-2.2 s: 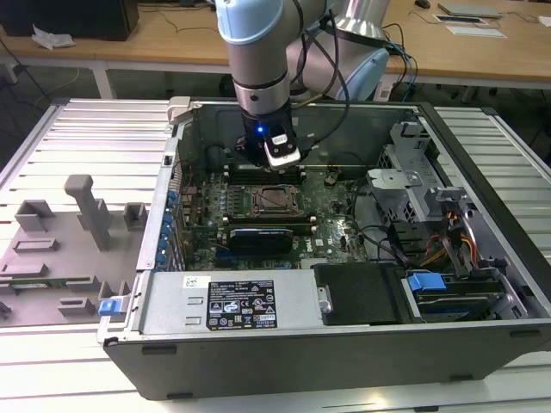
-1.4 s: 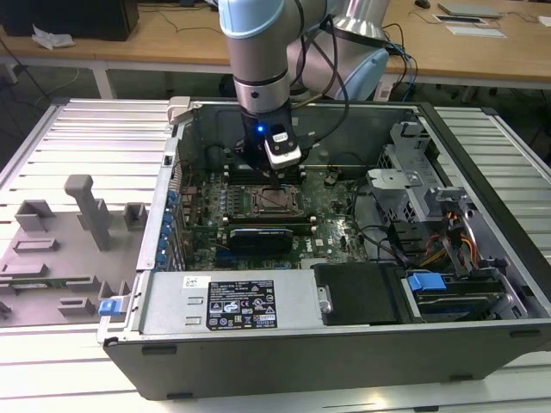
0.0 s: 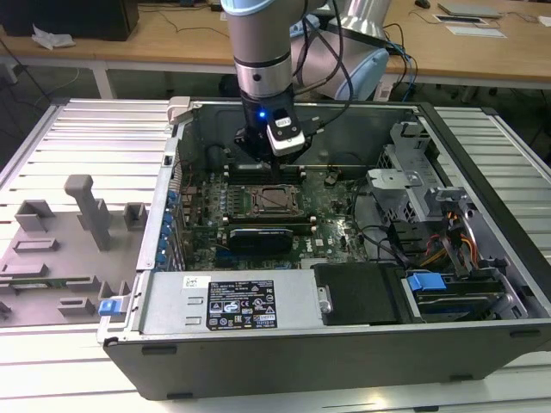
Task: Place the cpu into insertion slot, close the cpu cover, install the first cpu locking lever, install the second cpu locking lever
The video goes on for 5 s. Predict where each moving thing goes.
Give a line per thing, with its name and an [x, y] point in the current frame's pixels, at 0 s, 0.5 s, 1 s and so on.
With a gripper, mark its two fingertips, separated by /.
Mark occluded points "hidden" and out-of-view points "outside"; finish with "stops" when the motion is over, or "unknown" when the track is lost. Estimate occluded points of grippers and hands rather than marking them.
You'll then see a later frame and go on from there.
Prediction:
gripper: [278, 177]/[278, 177] [276, 177]/[276, 177] [273, 178]/[273, 178] [273, 178]/[272, 178] [271, 181]/[271, 181] [273, 182]/[273, 182] [273, 183]/[273, 183] [272, 186]/[272, 186] [277, 188]/[277, 188] stops

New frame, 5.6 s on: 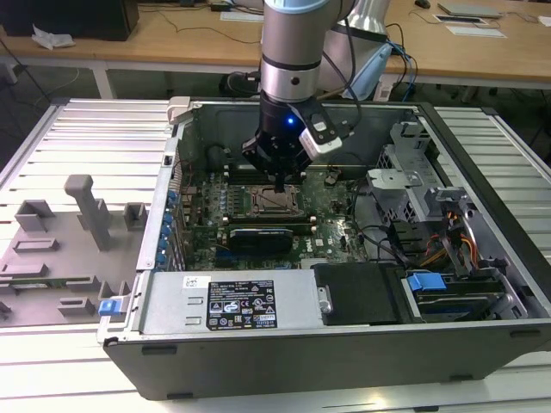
gripper: [279, 190]/[279, 190] [279, 189]/[279, 189] [279, 189]/[279, 189] [279, 189]/[279, 189] [279, 189]/[279, 189] [280, 193]/[279, 193] [280, 200]/[280, 200] [279, 202]/[279, 202] [279, 202]/[278, 202] [273, 201]/[272, 201] [272, 202]/[272, 202]

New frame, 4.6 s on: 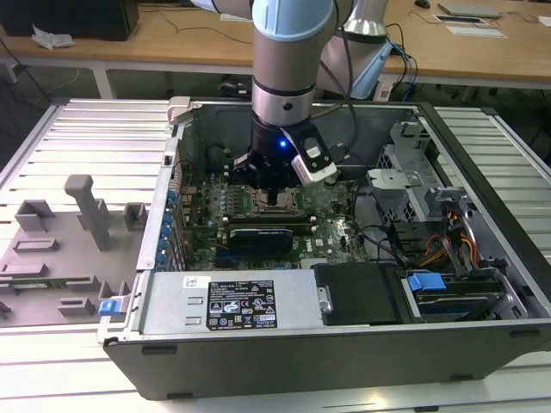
gripper: [273, 201]/[272, 201] [272, 203]/[272, 203] [270, 204]/[270, 204] [268, 205]/[268, 205] [267, 206]/[267, 206] [264, 208]/[264, 208] [262, 209]/[261, 209] [258, 209]/[258, 209] [256, 209]/[256, 209] stops

